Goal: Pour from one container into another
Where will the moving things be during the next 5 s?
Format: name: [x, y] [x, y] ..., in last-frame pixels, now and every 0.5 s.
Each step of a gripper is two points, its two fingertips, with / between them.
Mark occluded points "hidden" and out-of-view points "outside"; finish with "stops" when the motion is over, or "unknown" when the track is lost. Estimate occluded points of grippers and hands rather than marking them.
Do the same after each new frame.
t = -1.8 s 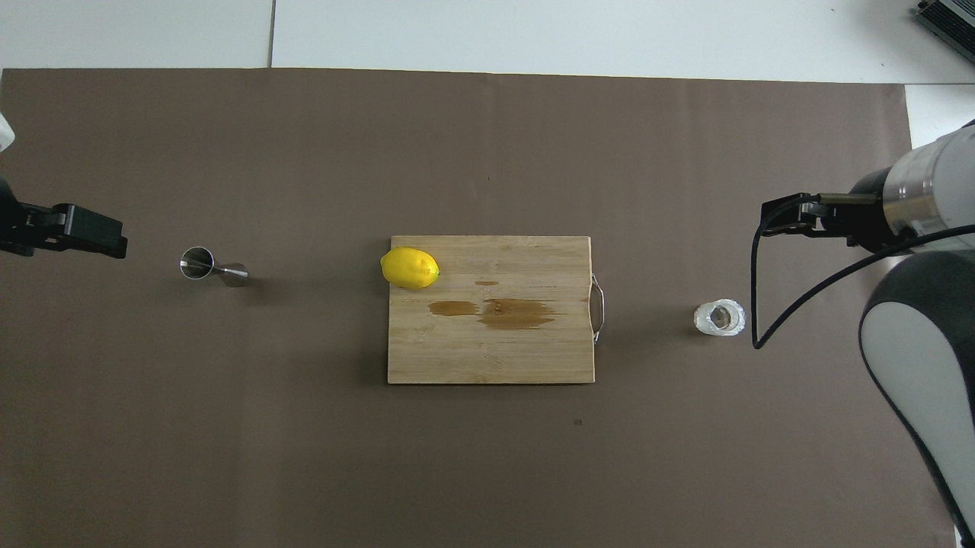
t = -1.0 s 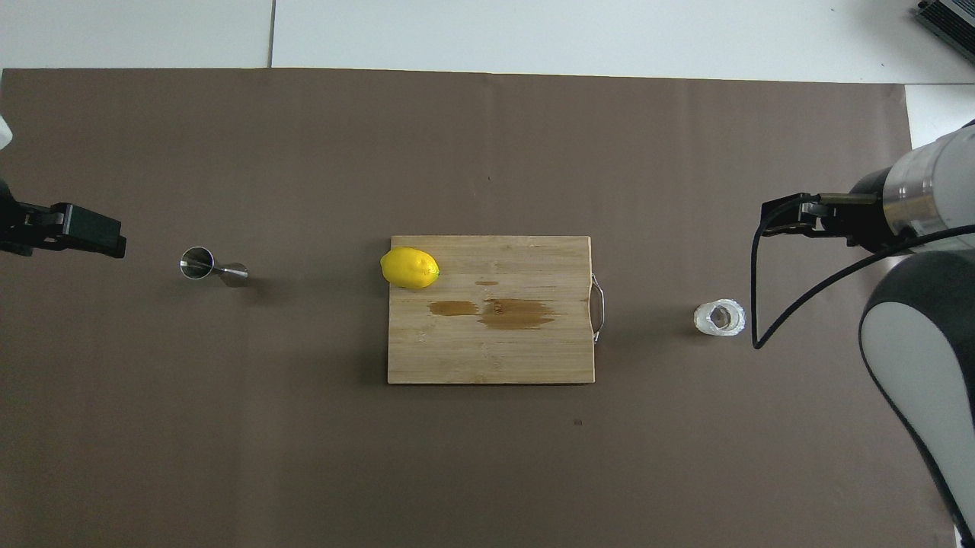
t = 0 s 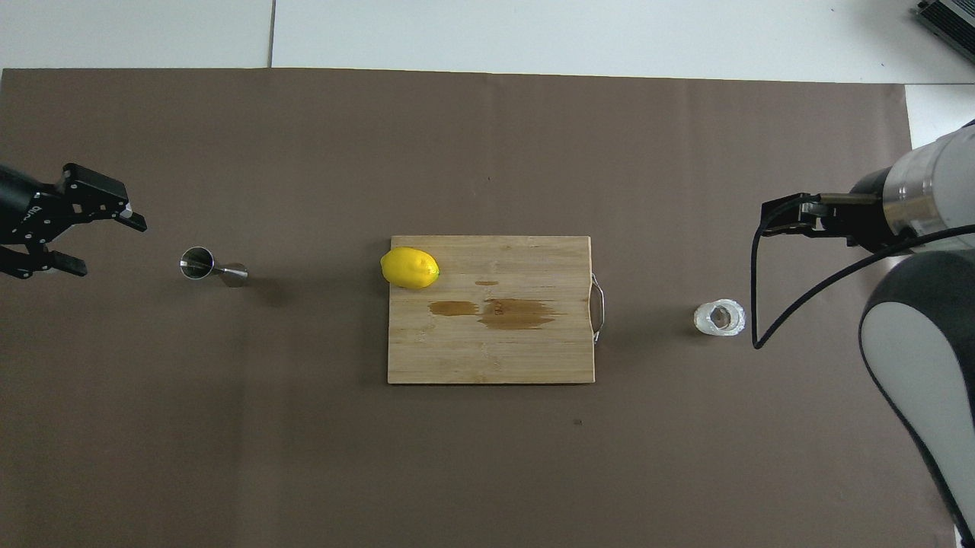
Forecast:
steel jigger: [212, 268] [212, 268] [212, 268] [212, 268] [212, 268] [212, 268] [212, 268] [210, 268] [204, 266] [192, 261] [193, 253]
robot's left gripper: [138, 222]/[83, 264] [153, 226]/[114, 275] [190, 232]/[156, 281] [206, 237]/[175, 286] [216, 237]/[185, 287] [221, 241]/[193, 287] [220, 244]/[193, 288] [218, 250]/[198, 284] [216, 257]/[203, 279] [214, 259]/[205, 275] [216, 258]/[211, 265]

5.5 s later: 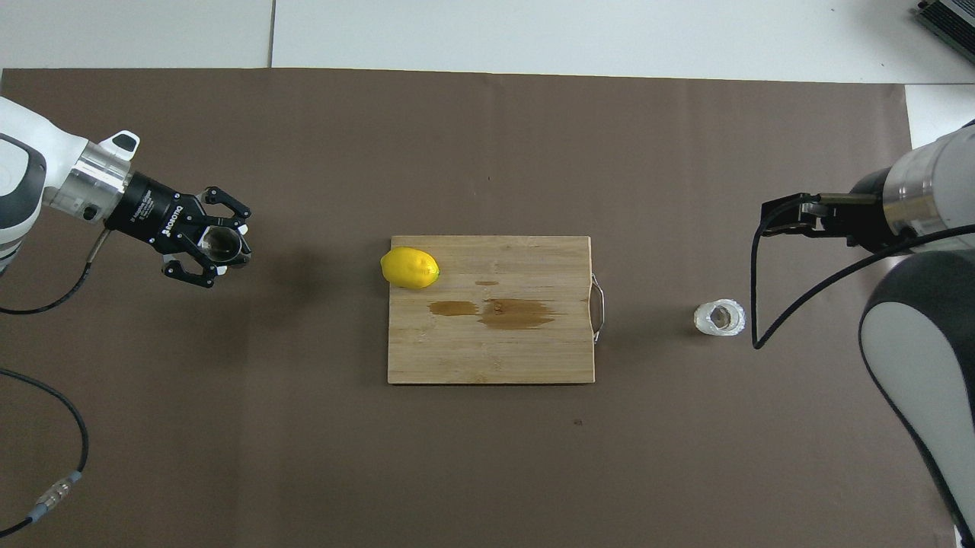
steel jigger: [222, 244] [303, 252] [385, 263] [467, 290] [506, 298] [519, 302] [524, 303] [515, 294] stops
robot's left gripper: [253, 252]/[248, 260] [325, 249]/[321, 258] [417, 273]/[412, 282] [492, 304]/[486, 311] [533, 310]/[528, 318] [546, 302]/[534, 322] [546, 298]/[533, 320] [544, 280]/[518, 324] [526, 263]/[494, 313] [448, 247]/[403, 293] [363, 230]/[307, 267]
robot's right gripper: [849, 235]/[770, 226] [849, 235]/[770, 226] [849, 235]/[770, 226] [849, 235]/[770, 226] [849, 235]/[770, 226] [849, 235]/[770, 226] [849, 235]/[770, 226] [849, 235]/[770, 226] [858, 250]/[778, 240] [861, 253]/[781, 242] [871, 256]/[791, 244]

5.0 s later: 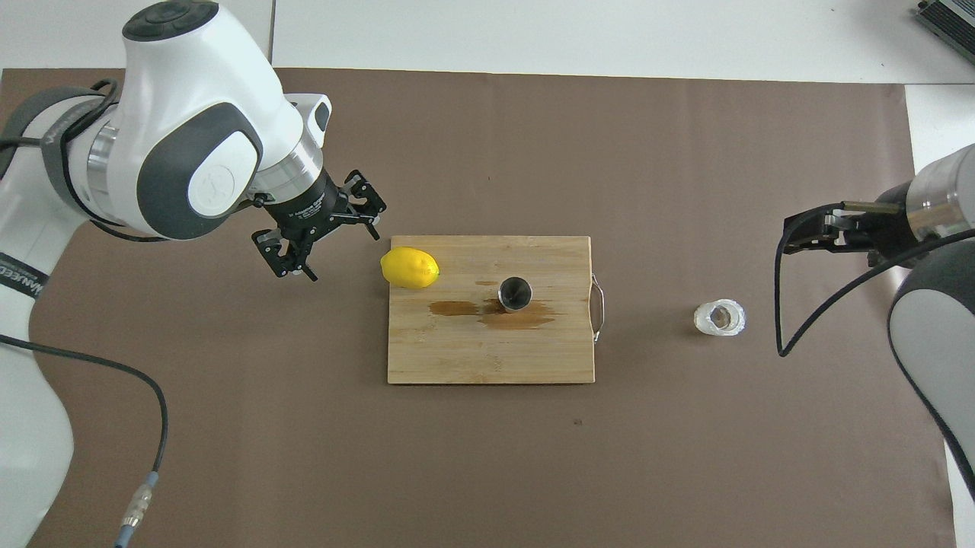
small clear glass: [719, 318] [719, 318] [719, 318] [719, 318] [719, 318] [719, 318] [719, 318] [719, 318] [718, 319] [711, 313] [690, 297]
robot's left gripper: [367, 231]/[311, 269] [294, 212]/[233, 250] [257, 206]/[193, 245] [196, 206]/[124, 240] [137, 216]/[57, 245] [80, 229]/outside [64, 225]/outside [74, 202]/outside [96, 225]/[12, 235] [133, 247]/[48, 252] [102, 253]/[9, 257]
robot's right gripper: [871, 256]/[791, 244] [850, 251]/[776, 262] [803, 261]/[759, 308] [769, 271]/[753, 326] [753, 281]/[749, 336] [744, 289]/[745, 343] [727, 291]/[729, 344] [716, 291]/[720, 343] [706, 305]/[707, 335] [705, 301]/[707, 329] [678, 281]/[678, 311]

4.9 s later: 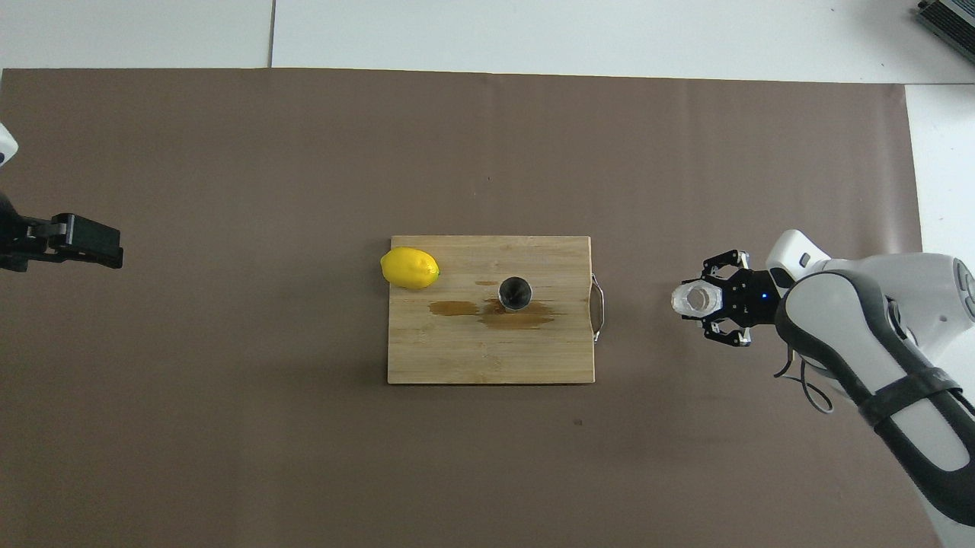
small clear glass: [696, 300] [662, 284] [628, 273] [590, 271] [570, 273] [544, 283] hidden hidden hidden [561, 272] [562, 273]
robot's left gripper: [110, 254]/[19, 258] [88, 244]/[1, 254] [96, 249]/[11, 259] [98, 256]/[12, 266] stops
robot's right gripper: [685, 285]/[686, 314] [652, 270]/[651, 300] [622, 258]/[619, 290] [589, 259]/[587, 292] [566, 256]/[567, 289] [552, 263]/[556, 296] [553, 259]/[558, 292] [551, 257]/[555, 290] stops

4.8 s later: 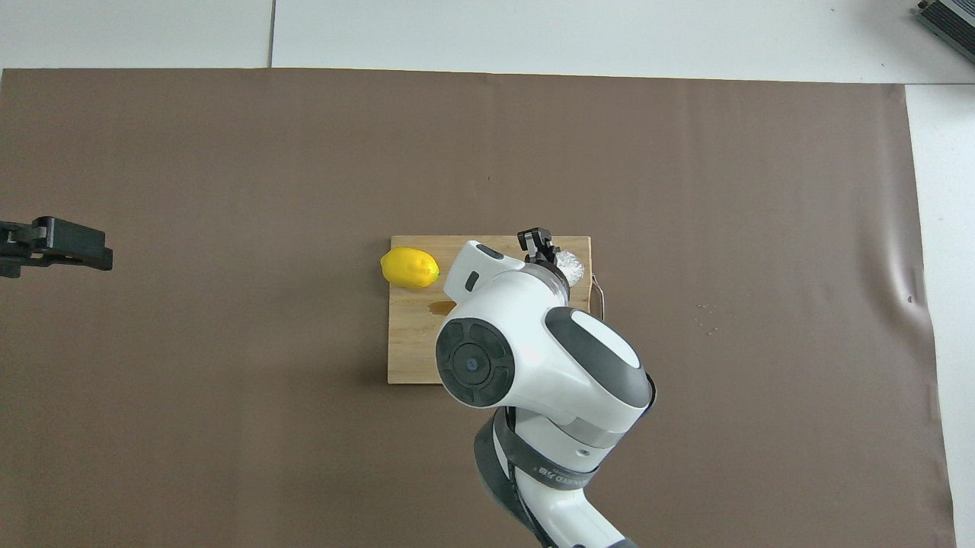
small clear glass: [564, 271] [560, 275] [562, 273] [557, 277] [556, 280] [553, 283] [553, 285] [584, 278] [602, 274] [664, 289] [704, 303]
robot's left gripper: [100, 256]/[12, 263] [101, 256]/[13, 263] [103, 253]/[15, 261] [103, 248]/[17, 256] [109, 247]/[24, 255] [109, 246]/[23, 254] [87, 244]/outside [92, 244]/[3, 249] stops
robot's right gripper: [554, 250]/[562, 282] [549, 255]/[561, 285] [552, 251]/[567, 281] [546, 255]/[563, 284] [548, 257]/[564, 286] [544, 259]/[558, 290] [555, 260]/[563, 293] [576, 257]/[581, 290] [612, 252]/[615, 284] [664, 272]/[668, 302] [695, 290]/[699, 318]

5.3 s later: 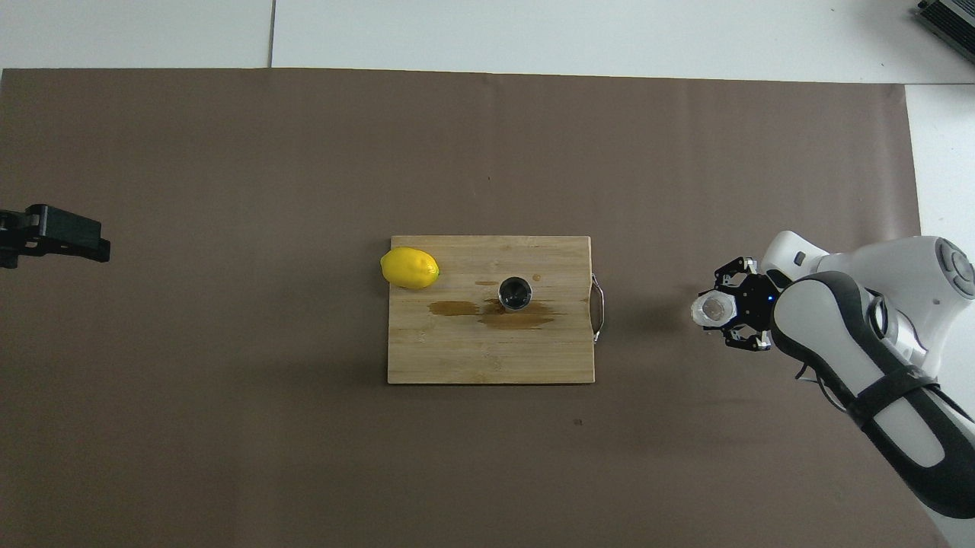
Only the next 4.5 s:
robot's right gripper: [702, 296]/[707, 324] [707, 302]/[712, 334] [718, 278]/[721, 332] [766, 233]/[751, 294] [806, 199]/[750, 248] [865, 217]/[785, 228] [909, 253]/[825, 249] [911, 268]/[827, 264] [906, 271]/[822, 265] [904, 272]/[820, 265]

